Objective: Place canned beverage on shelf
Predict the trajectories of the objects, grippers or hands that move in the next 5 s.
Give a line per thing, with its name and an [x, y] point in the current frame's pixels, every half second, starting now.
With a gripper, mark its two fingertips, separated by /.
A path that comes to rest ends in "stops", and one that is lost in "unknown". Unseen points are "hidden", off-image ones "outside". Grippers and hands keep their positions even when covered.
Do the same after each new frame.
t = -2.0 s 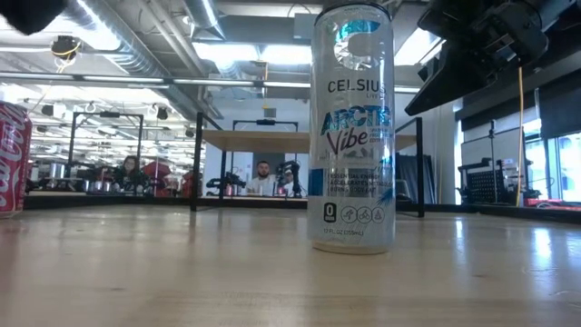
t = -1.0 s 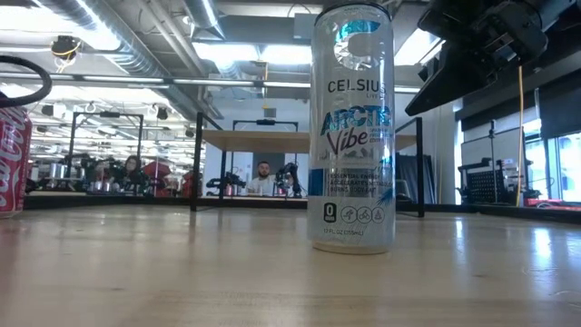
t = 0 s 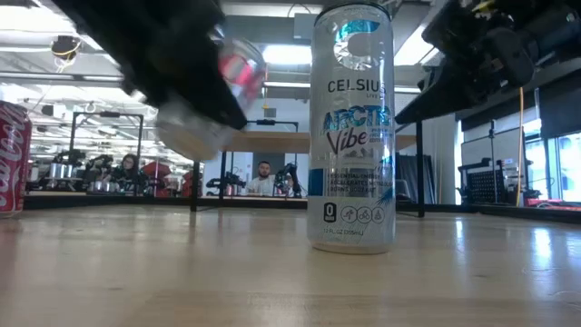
silver Diet Coke can: [211, 100] [286, 148] [295, 160] [302, 170] [302, 170] [311, 169] [310, 170] [309, 171] [309, 170] [310, 168] hidden
robot's left gripper: [219, 126]/[241, 124] [292, 163]/[313, 160] [317, 187]/[342, 188] [310, 157]/[334, 154] [302, 101]/[318, 84] [312, 135]/[326, 125] [309, 120]/[324, 109] [315, 120]/[324, 106] [316, 149]/[326, 142] [340, 114]/[347, 104] [350, 38]/[355, 25]

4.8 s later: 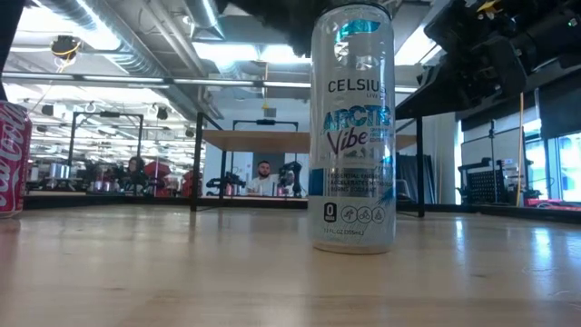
robot's left gripper: [352, 60]/[359, 51] [335, 63]/[338, 52] [349, 90]/[353, 78] [345, 98]/[350, 87] [345, 80]/[350, 68] [346, 54]/[345, 34] [293, 61]/[290, 27] [162, 38]/outside [8, 5]/outside outside outside
robot's right gripper: [393, 116]/[392, 116] [394, 118]/[393, 118] [395, 123]/[395, 123] [396, 123]/[395, 123] [395, 123]/[395, 123] [391, 115]/[391, 115] [384, 101]/[384, 101] [378, 84]/[377, 85] [371, 63]/[369, 65] [369, 49]/[364, 58] [369, 48]/[364, 57]

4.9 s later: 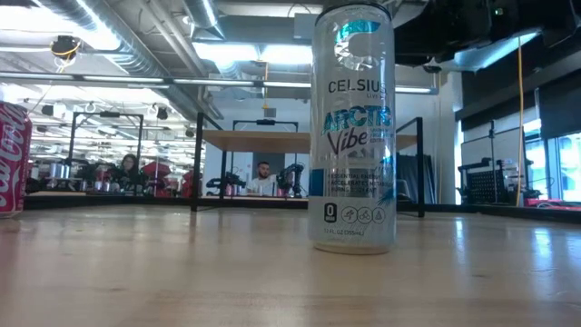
white and pink Celsius Peach Vibe can: hidden hidden hidden [134, 51] [206, 60] [283, 83] [315, 102] [328, 124] [334, 140] [335, 146] [334, 150]
robot's left gripper: outside outside outside outside [203, 33]/[202, 6] [274, 84]/[276, 66] [307, 69]/[310, 53] [321, 108]/[327, 97] [332, 112]/[339, 99] [333, 118]/[342, 103] [335, 127]/[344, 114]
robot's right gripper: [369, 48]/[364, 57] [369, 48]/[364, 57] [369, 49]/[364, 58] [376, 74]/[372, 78] [378, 114]/[376, 115] [356, 110]/[356, 111] [354, 128]/[354, 128] [361, 116]/[361, 116] [369, 110]/[368, 112] stops

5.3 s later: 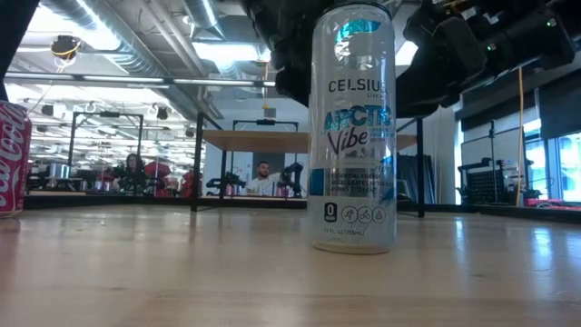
robot's left gripper: [332, 117]/[344, 99] [287, 89]/[290, 72] [253, 66]/[249, 41] [261, 42]/[255, 12] [264, 23]/outside [262, 19]/outside stops
robot's right gripper: [369, 107]/[368, 117] [363, 94]/[363, 106] [328, 56]/[335, 78] [319, 94]/[328, 115] [324, 109]/[329, 116] [362, 31]/[365, 43] [379, 39]/[382, 48] [373, 64]/[378, 73] [368, 75]/[374, 82] [368, 75]/[376, 85] [380, 42]/[387, 57]

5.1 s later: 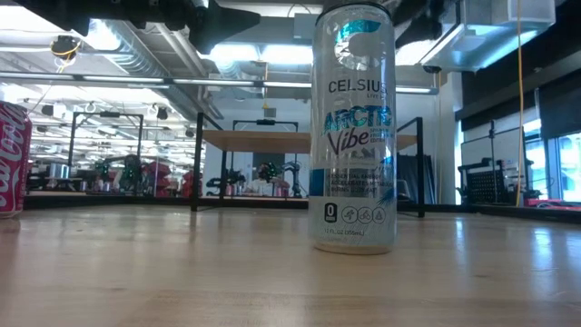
white and blue Celsius Arctic Vibe can: [352, 128] [352, 128] [352, 128] [352, 128] [352, 128] [352, 128] [348, 121] [321, 2] [310, 37] [298, 75] [302, 100]
robot's left gripper: [261, 17]/outside [260, 13]/outside [280, 32]/outside outside [347, 30]/outside [349, 82]/[407, 53] [361, 61]/[398, 42] outside [318, 12]/outside [303, 59]/[310, 51] [307, 91]/[314, 86]
robot's right gripper: [384, 30]/[390, 48] outside/[390, 19] outside/[414, 9] [463, 38]/[409, 82] [508, 36]/[444, 81] [507, 35]/[445, 79] [504, 37]/[443, 79] [448, 61]/[411, 86] [394, 94]/[380, 107] [366, 118]/[364, 122] [358, 129]/[360, 133]

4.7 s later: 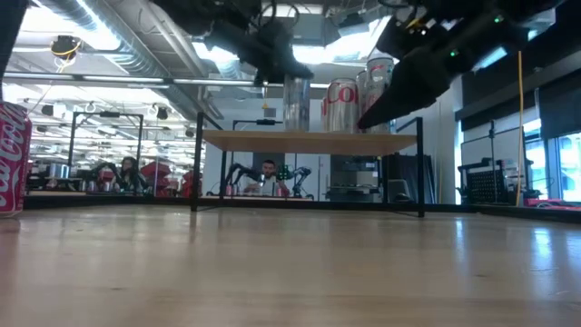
white and blue Celsius Arctic Vibe can: [297, 95] [305, 103] stops
robot's left gripper: [302, 81]/[310, 74] [310, 92]/[317, 87] [312, 94]/[321, 86] [310, 79]/[321, 71] [302, 17]/[308, 2] [274, 13]/outside [252, 4]/outside outside outside stops
robot's right gripper: [361, 124]/[361, 127] [357, 130]/[360, 134] [358, 130]/[360, 134] [358, 129]/[359, 134] [358, 129]/[359, 134] [381, 97]/[375, 106] [510, 78]/[505, 85] outside outside outside outside

